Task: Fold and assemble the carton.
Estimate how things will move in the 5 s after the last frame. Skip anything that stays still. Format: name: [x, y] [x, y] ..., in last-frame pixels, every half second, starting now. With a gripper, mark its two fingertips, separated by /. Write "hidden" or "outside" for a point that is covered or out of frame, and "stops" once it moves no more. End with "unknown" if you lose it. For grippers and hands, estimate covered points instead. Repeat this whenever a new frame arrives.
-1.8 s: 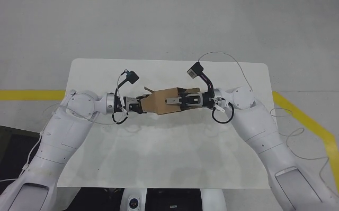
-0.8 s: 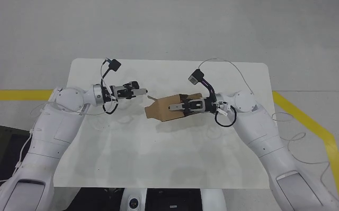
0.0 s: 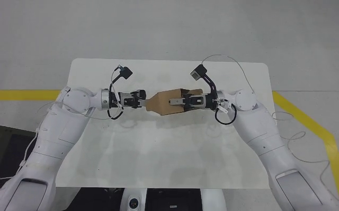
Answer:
brown cardboard carton: [172, 102] [168, 105] [167, 107] [171, 102] [172, 101] [173, 100] [175, 98] [172, 99] [169, 100] [170, 101] [172, 102]
robot's right gripper: [169, 102]/[169, 102] [166, 106]/[166, 106] [164, 108]/[164, 108] [167, 103]/[167, 103] [174, 95]/[175, 95] [171, 98]/[171, 98] [170, 98]/[170, 98] [165, 100]/[165, 100] [163, 100]/[163, 100] [162, 101]/[162, 101] [166, 100]/[166, 100]

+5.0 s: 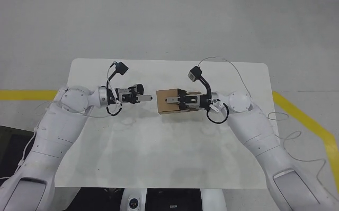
brown cardboard carton: [172, 102] [171, 109] [171, 111] [171, 111] [170, 111] [169, 111] [167, 111] stops
robot's left gripper: [143, 90]/[151, 99] [139, 85]/[149, 108] [148, 92]/[154, 123] [155, 95]/[159, 127] [158, 94]/[163, 126] stops
robot's right gripper: [166, 100]/[166, 100] [162, 106]/[162, 106] [166, 101]/[170, 109] [175, 102]/[180, 107] [186, 114]/[190, 116] [182, 116]/[182, 116] [174, 113]/[174, 113] [175, 110]/[175, 110] [183, 112]/[183, 112] [179, 121]/[179, 121] [168, 117]/[168, 117]

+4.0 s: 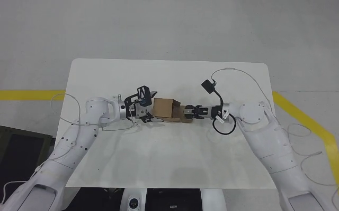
robot's right gripper: [183, 112]/[183, 112] [179, 121]/[179, 121] [168, 117]/[168, 117] [164, 114]/[164, 114] [171, 112]/[171, 112] [180, 109]/[180, 109] [173, 112]/[173, 112] [166, 115]/[166, 115] [163, 114]/[163, 114] [163, 114]/[163, 114] [181, 106]/[181, 106]

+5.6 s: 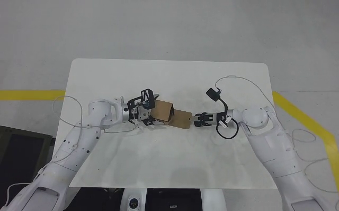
robot's right gripper: [189, 119]/[194, 120] [183, 122]/[188, 124] [178, 120]/[181, 121] [172, 115]/[176, 118] [175, 109]/[176, 110] [174, 109]/[175, 110] [173, 110]/[175, 111] [171, 111]/[173, 112] [168, 113]/[170, 114] [172, 111]/[173, 111] [170, 115]/[170, 115]

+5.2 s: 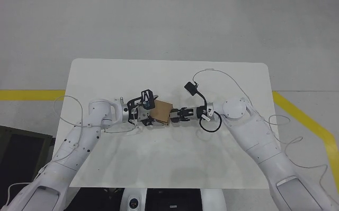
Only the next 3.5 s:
robot's left gripper: [157, 97]/[163, 126] [154, 94]/[160, 124] [142, 83]/[152, 114] [127, 66]/[143, 92] [109, 49]/[128, 72] [105, 43]/[124, 66] stops
robot's right gripper: [169, 116]/[169, 116] [173, 110]/[173, 110] [184, 97]/[183, 96] [209, 76]/[210, 69] [226, 65]/[238, 56] [230, 62]/[247, 52] stops

